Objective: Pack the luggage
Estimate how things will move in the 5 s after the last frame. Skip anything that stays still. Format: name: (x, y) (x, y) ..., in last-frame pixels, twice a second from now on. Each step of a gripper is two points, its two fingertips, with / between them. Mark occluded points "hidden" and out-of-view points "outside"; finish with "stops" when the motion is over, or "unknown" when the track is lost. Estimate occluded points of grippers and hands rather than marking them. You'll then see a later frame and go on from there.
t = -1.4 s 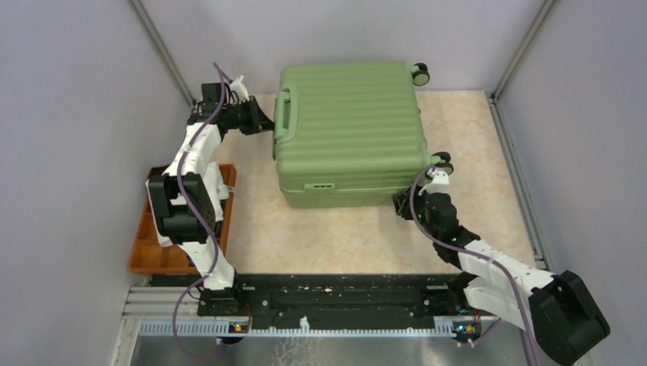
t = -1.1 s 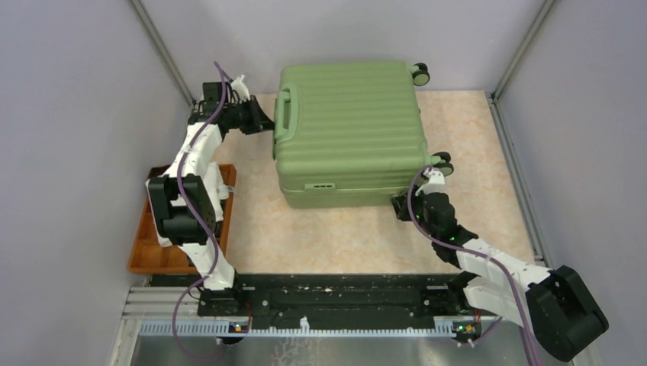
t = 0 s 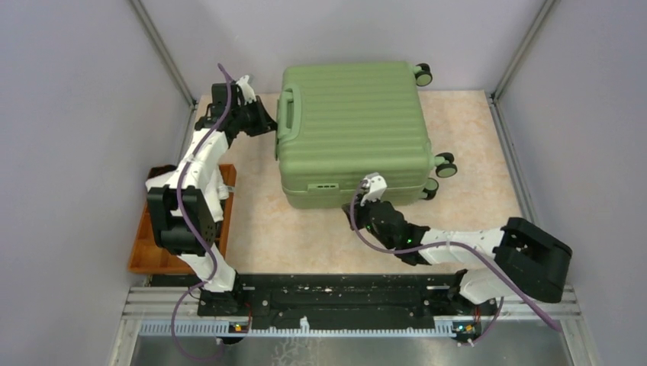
robot's left gripper: (279, 126)/(280, 126) (286, 130)/(286, 130) (278, 109)/(281, 108) (275, 134)/(282, 132) (281, 134)/(291, 131) (287, 131)/(291, 130) (287, 130)/(291, 129) (288, 129)/(291, 129) (288, 128)/(291, 128) (287, 126)/(290, 125) (300, 111)/(300, 111)
robot's right gripper: (343, 205)/(343, 205) (308, 212)/(317, 208) (382, 196)/(396, 194) (380, 206)/(394, 204) (378, 207)/(392, 205) (375, 207)/(391, 204) (374, 204)/(382, 202) (373, 199)/(374, 199) (352, 204)/(353, 204) (314, 208)/(314, 207) (303, 223)/(310, 219)

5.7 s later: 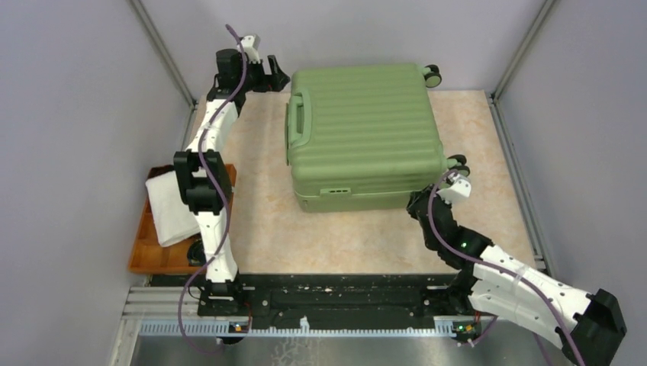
green hard-shell suitcase: (367, 138) (373, 137) (390, 139) (395, 142) (380, 140) (322, 143) (304, 145) (303, 145) (306, 141) (309, 137) (310, 134)
robot's left gripper: (268, 78)/(289, 79) (274, 79)/(293, 82) (305, 125)/(313, 141) (289, 99)/(304, 111) (288, 107)/(303, 121) (236, 109)/(257, 123) (233, 118)/(250, 136) (294, 178)/(291, 212) (304, 175)/(296, 204) (311, 160)/(302, 189) (232, 111)/(248, 142)
robot's right gripper: (414, 192)/(419, 194) (429, 193)/(434, 196) (467, 175)/(472, 179) (467, 174)/(472, 178) (456, 156)/(459, 158) (390, 128)/(397, 131) (406, 158)/(420, 162) (378, 197)/(388, 194) (376, 197)/(385, 192) (373, 196)/(382, 190) (379, 189)/(392, 178)

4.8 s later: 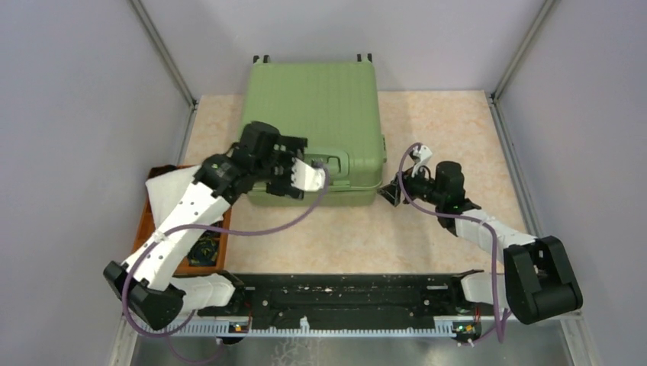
robot's left gripper: (293, 146)/(291, 179) (191, 120)/(217, 139) (208, 139)/(232, 147) (222, 140)/(242, 145) (226, 148)/(246, 150) (233, 153)/(249, 152) (217, 135)/(237, 159) (297, 194)/(289, 222) (307, 191)/(299, 204) (306, 195)/(301, 202) (305, 195)/(298, 209)
robot's right gripper: (378, 190)/(390, 182) (376, 194)/(387, 181) (376, 189)/(378, 187) (377, 190)/(377, 190) (380, 202)/(380, 202) (375, 214)/(375, 214) stops

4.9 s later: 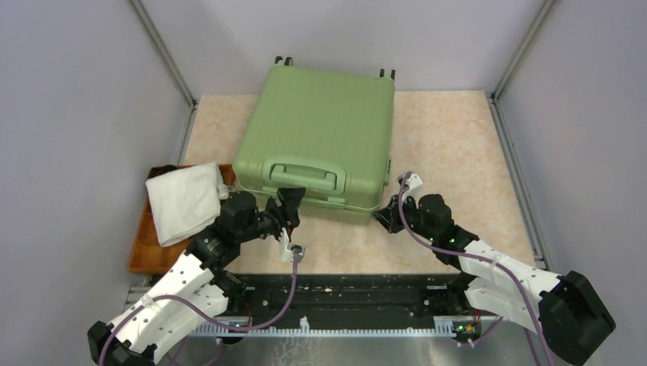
robot's left gripper: (306, 191)/(300, 204) (303, 196)/(297, 212) (304, 194)/(302, 203) (305, 195)/(305, 199) (306, 192)/(306, 196) (303, 159)/(303, 159) (306, 195)/(305, 207) (309, 190)/(307, 208) (309, 195)/(309, 195) stops
robot's right gripper: (372, 213)/(373, 213) (373, 213)/(373, 213) (374, 214)/(374, 214) (374, 217)/(383, 213) (378, 216)/(395, 210) (375, 210)/(383, 205) (374, 206)/(384, 199) (375, 207)/(385, 201) (378, 211)/(387, 205) (378, 210)/(387, 204) (379, 205)/(380, 204)

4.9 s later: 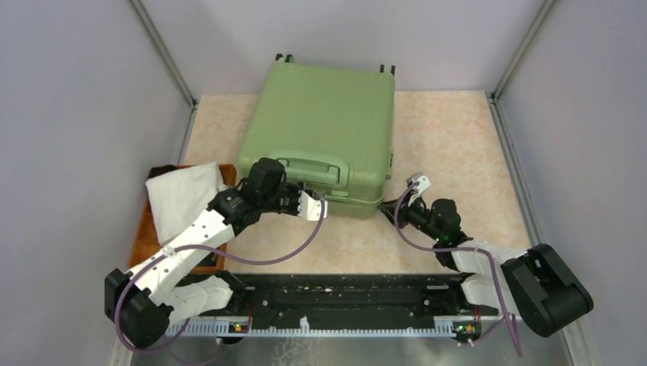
robot's left gripper: (307, 194)/(307, 194) (307, 192)/(307, 192) (307, 191)/(307, 191) (307, 190)/(307, 190) (309, 190)/(309, 190) (308, 188)/(308, 188) (313, 167)/(313, 185) (313, 181)/(310, 205) (312, 183)/(310, 200) stops

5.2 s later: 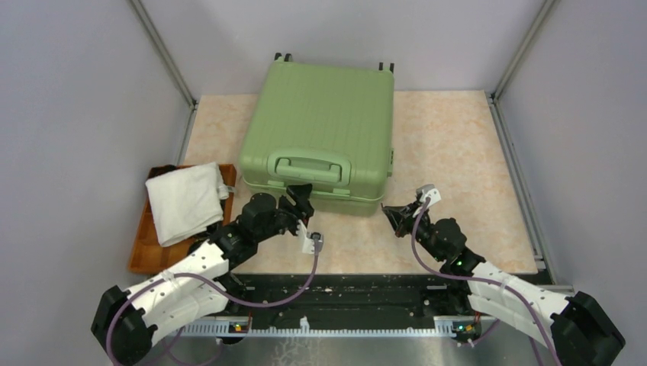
robot's left gripper: (311, 186)/(308, 201) (313, 189)/(313, 189) (312, 189)/(312, 189) (316, 166)/(317, 173) (306, 197)/(305, 211) (312, 194)/(310, 207) (307, 182)/(308, 199) (305, 182)/(306, 203) (308, 181)/(309, 194) (313, 187)/(313, 191) (314, 184)/(313, 209)

